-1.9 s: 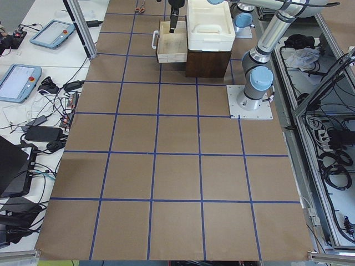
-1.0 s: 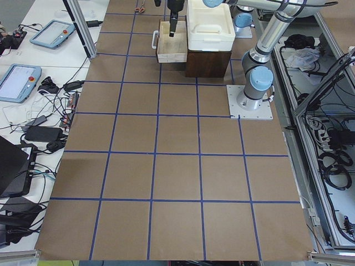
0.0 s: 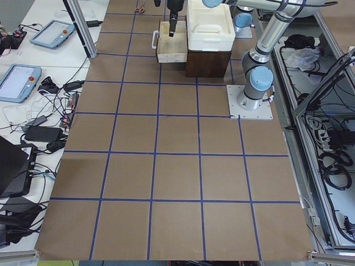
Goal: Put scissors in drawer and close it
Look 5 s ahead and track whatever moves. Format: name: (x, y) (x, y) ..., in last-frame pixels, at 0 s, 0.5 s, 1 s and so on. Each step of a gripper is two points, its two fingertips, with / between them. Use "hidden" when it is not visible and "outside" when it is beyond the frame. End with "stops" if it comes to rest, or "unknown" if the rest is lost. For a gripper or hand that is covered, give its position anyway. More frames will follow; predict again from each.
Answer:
robot's right gripper: outside outside outside outside (161, 1)/outside (159, 1)/outside outside (152, 0)/outside (150, 4)/(142, 3) (150, 6)/(140, 5) (149, 8)/(141, 7)

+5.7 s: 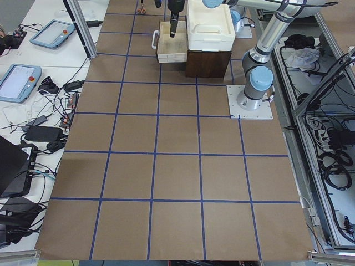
orange-handled scissors: (141, 8) (141, 8) (141, 8) (141, 8) (142, 8) (142, 8) (143, 7) (144, 4) (145, 1) (150, 6) (155, 15)
robot's right gripper: (142, 4)/(142, 4) (142, 3)/(141, 3) (145, 5)/(136, 4) (147, 7)/(137, 6) (147, 8)/(138, 7) (146, 8)/(140, 8) (145, 7)/(141, 7) (145, 3)/(142, 3) outside (152, 6)/(148, 6) (158, 15)/(154, 15)

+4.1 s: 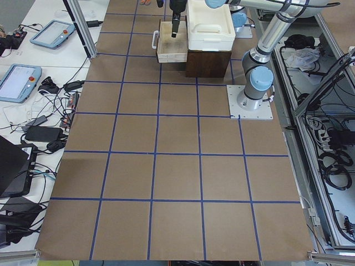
orange-handled scissors: (145, 0) (151, 8) (156, 16) (161, 23) (166, 29) (168, 37) (169, 44) stops
robot's left gripper: (173, 38)/(174, 26) (175, 37)/(175, 25) (175, 37)/(176, 25) (175, 37)/(176, 25) (176, 36)/(177, 25) (176, 37)/(177, 26) (176, 37)/(177, 26) (176, 37)/(177, 25) (177, 37)/(177, 25) (175, 37)/(176, 26) (167, 40)/(167, 28)
robot's right gripper: outside (153, 8)/(148, 8) (160, 17)/(156, 17) (166, 24)/(161, 24) (169, 28)/(164, 28) (172, 34)/(168, 35) (174, 36)/(168, 36) (173, 34)/(164, 34) (158, 26)/(151, 20) (155, 11)/(149, 3) (157, 3)/outside

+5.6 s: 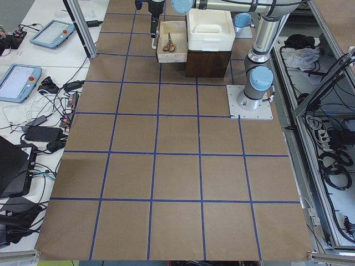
robot's left gripper: (153, 38)/(155, 27) (145, 42)/(147, 31) (141, 42)/(144, 33) (142, 43)/(143, 34) (145, 47)/(146, 38) (146, 48)/(147, 39) (144, 50)/(146, 41) (147, 51)/(149, 42) (149, 51)/(150, 43) (150, 50)/(152, 41) (152, 51)/(153, 42)

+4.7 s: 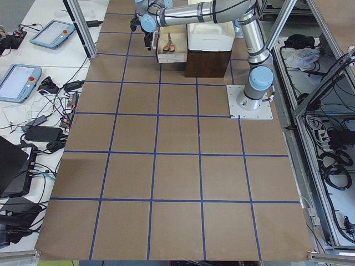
orange-handled scissors: (169, 44) (172, 44) (175, 44) (178, 44) (182, 44) (185, 44) hidden hidden hidden hidden hidden
wooden drawer with white handle: (172, 42) (175, 42) (178, 42) (182, 42) (186, 42) (190, 42) (193, 42) (196, 42) (197, 42) (199, 42) (200, 42)
robot's left gripper: (150, 50)/(152, 42) (152, 51)/(154, 42) (155, 50)/(157, 42) (158, 51)/(160, 42) (162, 51)/(164, 43) (166, 50)/(167, 42) (169, 51)/(171, 42) (172, 50)/(174, 41) (175, 48)/(177, 40) (176, 49)/(178, 40) (178, 47)/(180, 38)

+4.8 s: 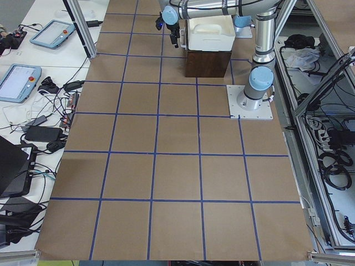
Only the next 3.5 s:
robot's left gripper: (177, 48)/(179, 40) (178, 46)/(180, 37) (169, 40)/(171, 31) (158, 33)/(160, 24) (164, 31)/(164, 20) (169, 29)/(169, 18) stops

